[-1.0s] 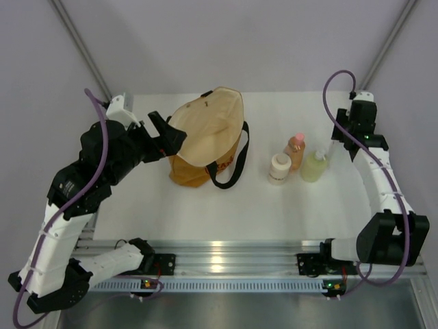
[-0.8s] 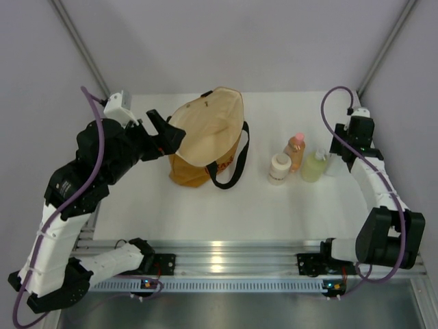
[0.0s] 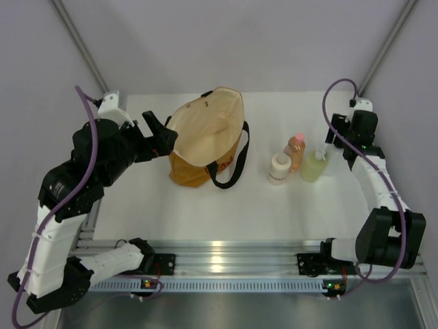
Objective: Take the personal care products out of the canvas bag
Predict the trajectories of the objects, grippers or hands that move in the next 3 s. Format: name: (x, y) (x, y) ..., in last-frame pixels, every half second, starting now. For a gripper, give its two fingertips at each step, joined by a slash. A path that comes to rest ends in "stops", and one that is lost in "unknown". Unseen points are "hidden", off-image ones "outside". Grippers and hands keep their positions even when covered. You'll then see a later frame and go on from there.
robot's left gripper: (149, 139)/(176, 134) (143, 141)/(171, 132) (118, 152)/(146, 139) (110, 180)/(137, 168) (117, 185)/(144, 175) (120, 183)/(147, 174) (120, 181)/(147, 171)
robot's right gripper: (330, 133)/(348, 136) (336, 110)/(362, 115) (341, 116)/(374, 118) (331, 161)/(361, 163) (332, 173)/(363, 175) stops

